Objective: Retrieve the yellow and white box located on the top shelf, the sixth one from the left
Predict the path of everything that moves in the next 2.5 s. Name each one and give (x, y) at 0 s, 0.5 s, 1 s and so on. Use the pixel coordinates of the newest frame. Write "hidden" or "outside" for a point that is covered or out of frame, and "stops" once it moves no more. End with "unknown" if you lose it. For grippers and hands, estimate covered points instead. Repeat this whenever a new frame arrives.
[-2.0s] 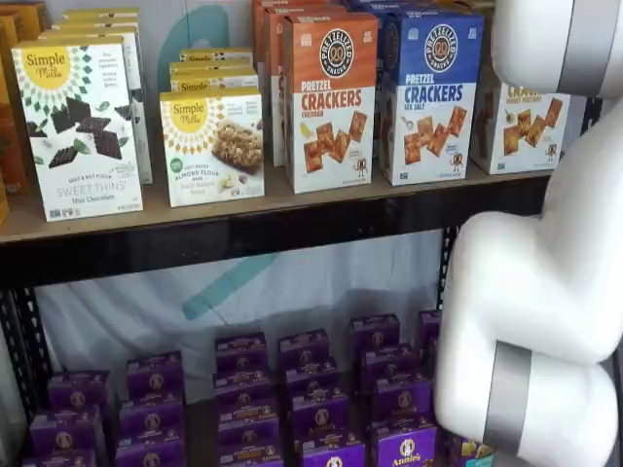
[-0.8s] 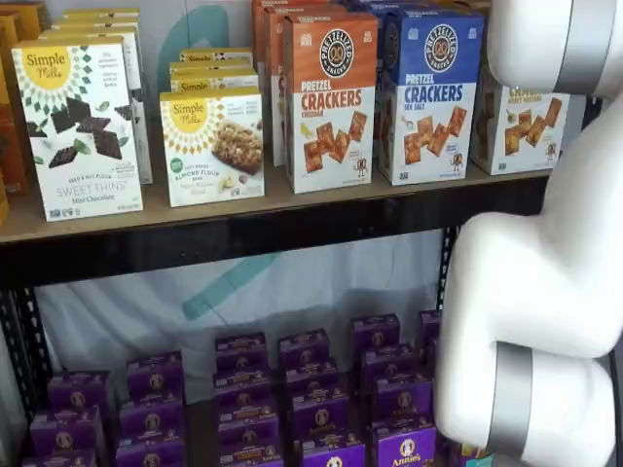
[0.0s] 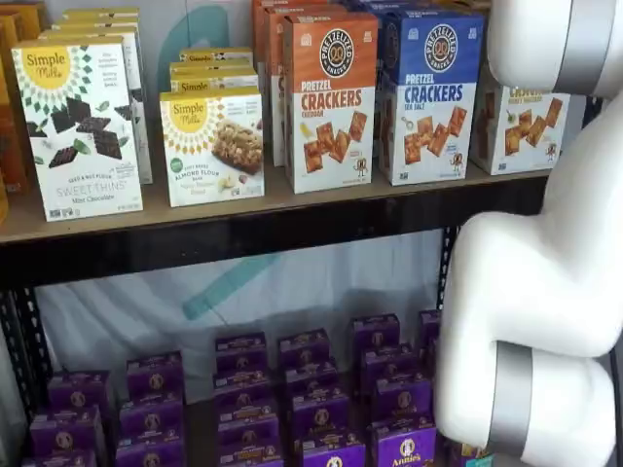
yellow and white pretzel cracker box: (525, 91) (527, 91) (529, 91) (534, 91) (549, 103) (550, 128)

